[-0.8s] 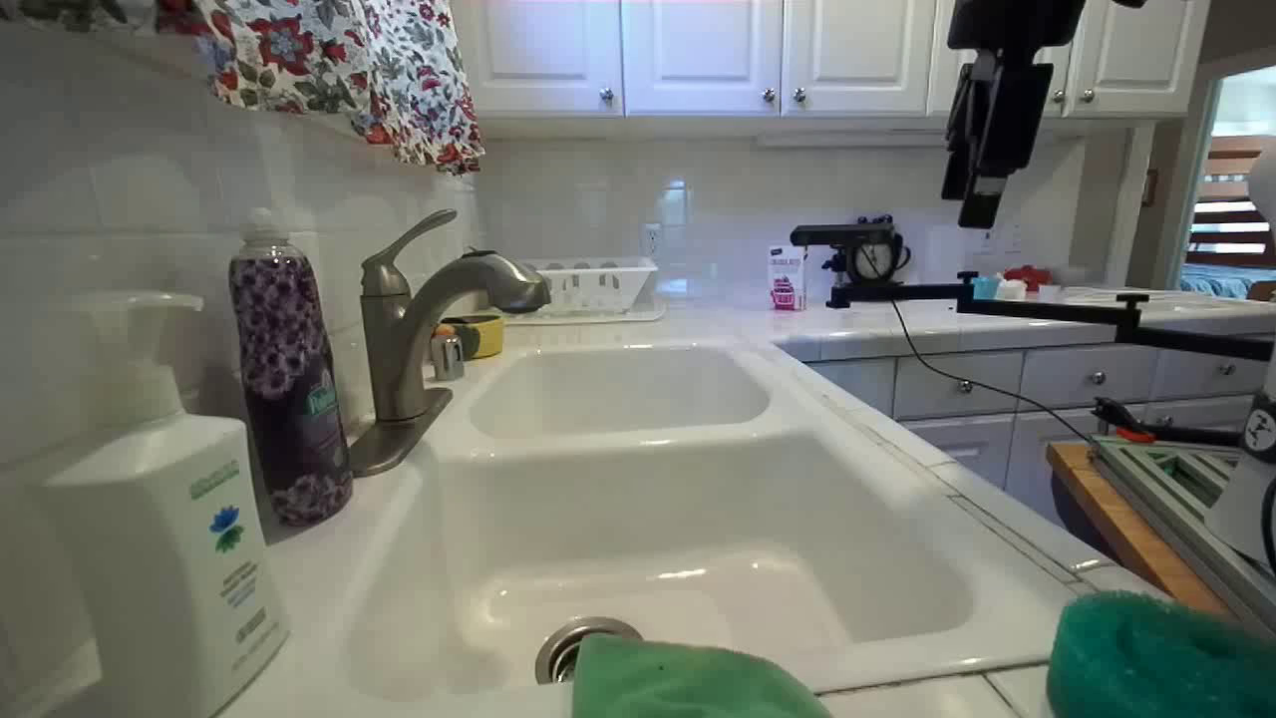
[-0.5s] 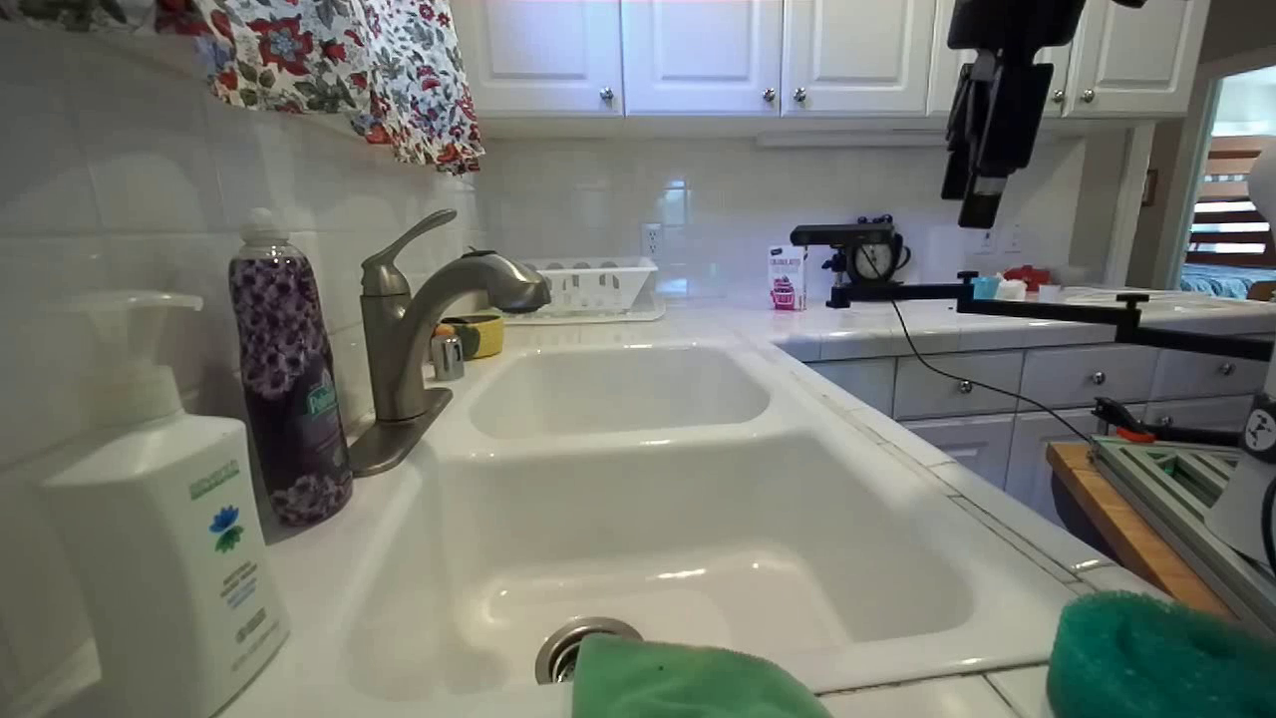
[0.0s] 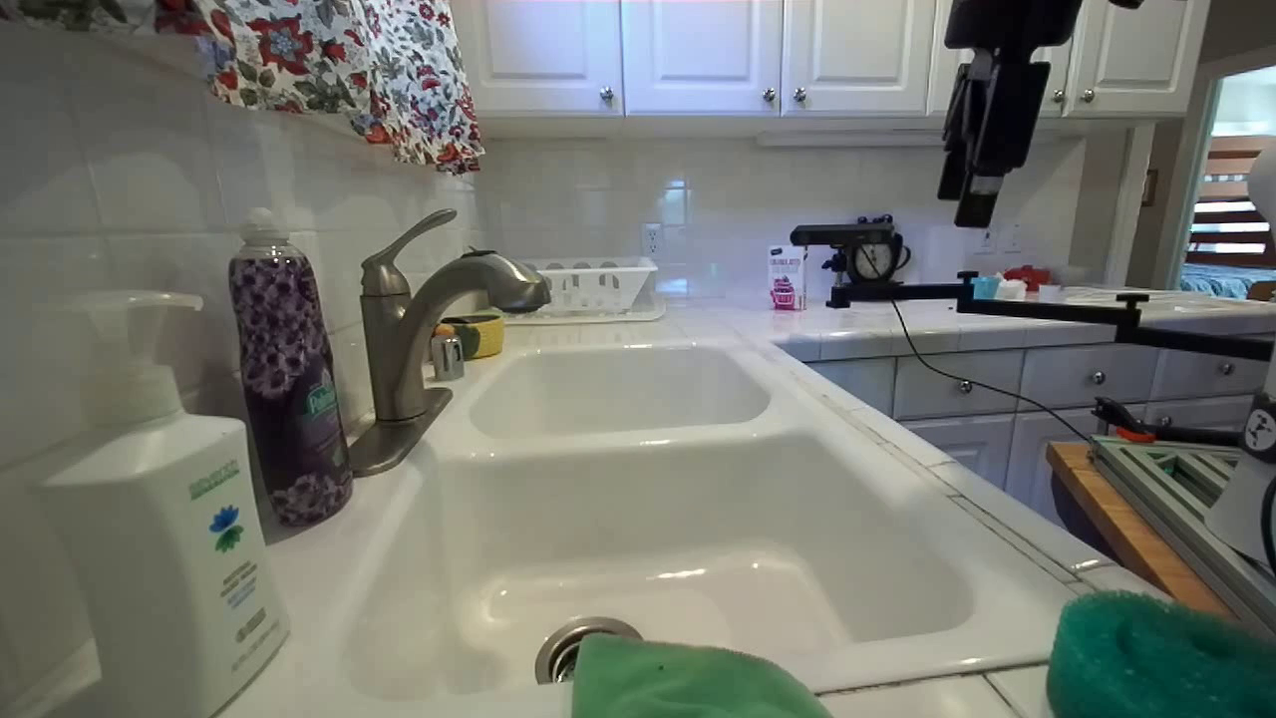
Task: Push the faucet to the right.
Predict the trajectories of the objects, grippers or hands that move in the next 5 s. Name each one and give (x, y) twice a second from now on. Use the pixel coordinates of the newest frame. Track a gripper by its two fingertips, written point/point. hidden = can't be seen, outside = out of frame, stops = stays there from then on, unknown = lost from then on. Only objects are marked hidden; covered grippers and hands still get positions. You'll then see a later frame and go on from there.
gripper: (947, 199)/(966, 225) (863, 195)/(874, 210) (734, 169)/(728, 175) (593, 151)/(565, 154) (490, 136)/(441, 139) (486, 147)/(436, 152) (449, 207)/(416, 217) (412, 249)/(410, 249) (444, 282)/(444, 282) (482, 292)/(481, 292) (497, 286)/(497, 286)

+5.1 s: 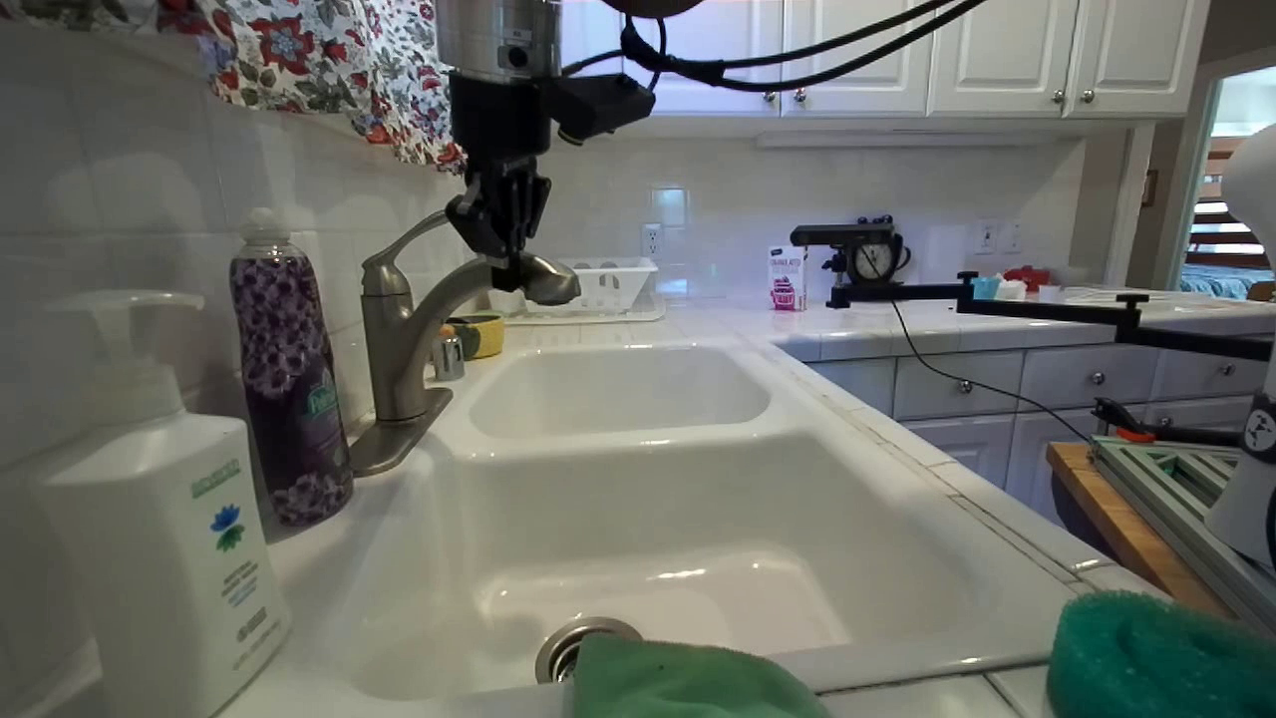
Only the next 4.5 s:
gripper: (504, 285)/(503, 285) (529, 279)/(529, 279) (553, 272)/(553, 272) (562, 265)/(562, 265) (561, 261)/(561, 261) (557, 264)/(557, 264) (552, 267)/(551, 267) (550, 202)/(541, 207) (591, 92)/(556, 95) (640, 35)/(599, 10)

